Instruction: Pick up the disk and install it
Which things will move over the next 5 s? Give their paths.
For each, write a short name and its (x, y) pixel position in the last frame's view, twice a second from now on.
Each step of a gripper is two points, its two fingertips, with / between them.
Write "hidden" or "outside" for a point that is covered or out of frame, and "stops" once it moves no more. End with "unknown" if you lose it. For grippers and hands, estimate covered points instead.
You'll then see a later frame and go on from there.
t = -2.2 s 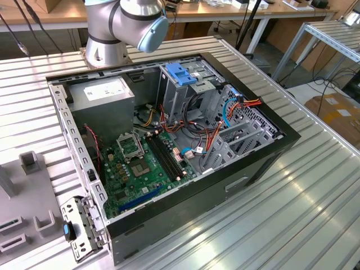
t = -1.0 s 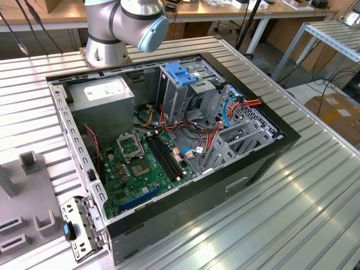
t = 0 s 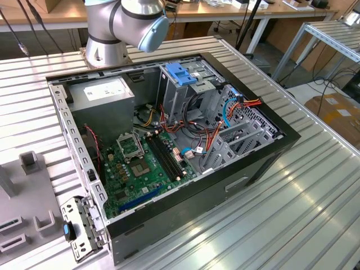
hard disk in blue caddy: hidden hidden hidden hidden hidden (2, 73) (3, 71) (4, 66) (5, 62) (6, 58) (8, 55)

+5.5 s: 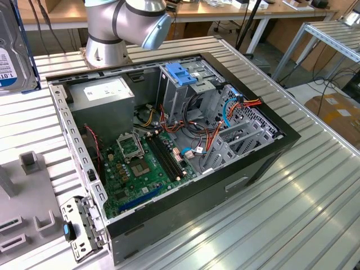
hard disk in blue caddy: (9, 51) (12, 48) (14, 47) (17, 46) (20, 45) (24, 44) (27, 44) (31, 44) (36, 43) (41, 43) (45, 42)
gripper: outside outside outside outside outside outside outside outside outside outside/(3, 23) (6, 11)/(10, 23)

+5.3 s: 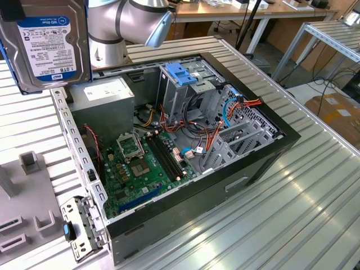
hard disk in blue caddy: (48, 42) (54, 42) (59, 42) (65, 47) (69, 49) (69, 49) (70, 49) (72, 49) (77, 49) (82, 48) (87, 48)
gripper: (10, 11)/(14, 22) (19, 11)/(23, 22) (27, 12)/(32, 23) (35, 17)/(40, 29) (40, 20)/(45, 32) (40, 20)/(46, 32) (40, 20)/(46, 32) (44, 19)/(50, 32) (48, 19)/(54, 31) (53, 19)/(59, 31) (60, 19)/(66, 30)

